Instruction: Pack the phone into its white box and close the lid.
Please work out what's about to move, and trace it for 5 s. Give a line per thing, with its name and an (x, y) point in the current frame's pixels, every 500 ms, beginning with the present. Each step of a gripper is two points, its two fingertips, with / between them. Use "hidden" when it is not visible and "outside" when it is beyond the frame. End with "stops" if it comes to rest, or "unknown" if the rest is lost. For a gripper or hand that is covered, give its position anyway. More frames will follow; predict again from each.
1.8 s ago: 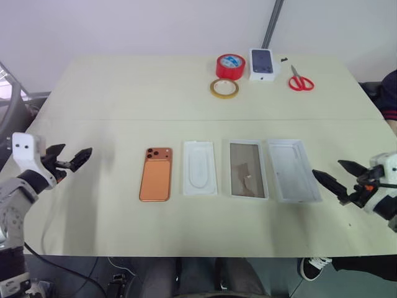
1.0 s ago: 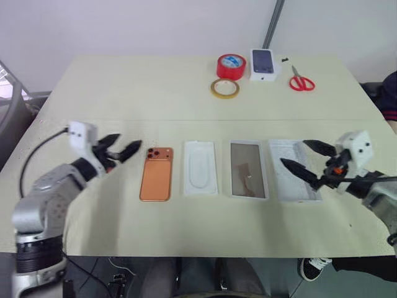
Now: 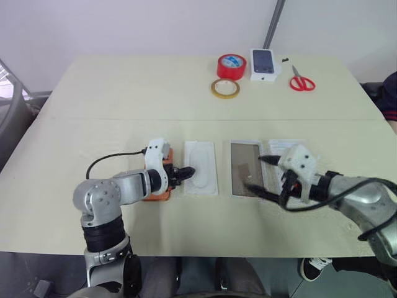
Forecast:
white insert tray: (200, 168) (202, 160) (189, 135) (205, 150) (214, 162) (215, 165) (215, 166) (216, 170) stops
white box base with brown interior: (248, 169) (248, 169) (227, 171) (220, 171) (216, 171) stops
left gripper: (195, 170)/(190, 171) (190, 160)/(189, 168) (176, 137)/(174, 140) (193, 151)/(190, 156) (201, 154)/(198, 159) (184, 168)/(174, 161) (168, 179)/(156, 165) (157, 172)/(150, 168) (158, 168)/(153, 173) (164, 170)/(160, 174) (171, 172)/(166, 176)
right gripper: (244, 184)/(258, 158) (248, 212)/(251, 195) (228, 202)/(229, 197) (235, 190)/(240, 169) (236, 174)/(242, 154) (222, 167)/(226, 160) (208, 174)/(210, 172) (193, 172)/(195, 169) (177, 175)/(179, 173) (175, 175)/(177, 173) (173, 176)/(175, 173)

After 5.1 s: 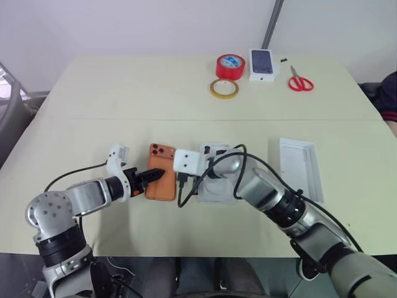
orange phone: (161, 172) (185, 167) (211, 167) (213, 169) (215, 172) (216, 173) (250, 186) (264, 192) stops
white insert tray: (217, 173) (217, 173) (217, 173) (217, 173) (217, 173) (217, 173) (251, 186) (264, 192) stops
white box base with brown interior: (217, 174) (217, 174) (217, 174) (217, 174) (217, 174) (217, 174) (251, 186) (264, 193) stops
white box lid with orange phone picture: (300, 170) (300, 170) (300, 170) (300, 170) (300, 170) (300, 170) (305, 172) (309, 173) (313, 174) (309, 168) (289, 162)
left gripper: (166, 171)/(161, 175) (186, 165)/(182, 169) (211, 163)/(207, 168) (202, 167)/(199, 170) (194, 170)/(192, 172) (198, 173)/(197, 174) (231, 184)/(230, 185) (237, 184)/(236, 185) (217, 180)/(215, 182) (213, 180)/(212, 182) (219, 175)/(218, 177)
right gripper: (177, 174)/(179, 172) (214, 168)/(216, 166) (246, 162)/(247, 161) (244, 167)/(245, 165) (241, 171)/(243, 170) (238, 183)/(239, 180) (268, 194)/(269, 192) (288, 192)/(292, 184) (287, 181)/(291, 166) (291, 174)/(295, 169) (283, 162)/(286, 161)

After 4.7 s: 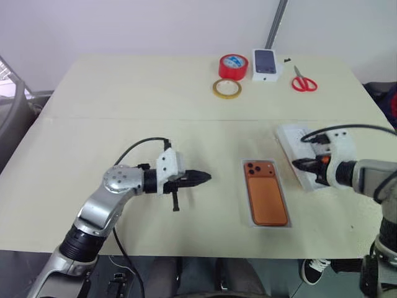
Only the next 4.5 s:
white box lid with orange phone picture: (303, 157) (279, 166) (255, 174) (251, 182) (255, 183) (262, 186) (269, 190) stops
left gripper: (212, 176)/(210, 178) (224, 175)/(222, 176) (236, 173)/(235, 175) (236, 170)/(234, 171) (226, 168)/(225, 169) (238, 181)/(237, 182) (245, 186)/(244, 187) (247, 185)/(246, 186) (249, 179)/(248, 181) (254, 176)/(253, 177)
right gripper: (292, 163)/(295, 161) (278, 161)/(280, 160) (264, 160)/(266, 159) (271, 166)/(273, 165) (277, 175)/(278, 173) (279, 178)/(281, 176) (286, 184)/(288, 182) (290, 186)/(291, 184) (286, 199)/(287, 197) (276, 217)/(277, 215)

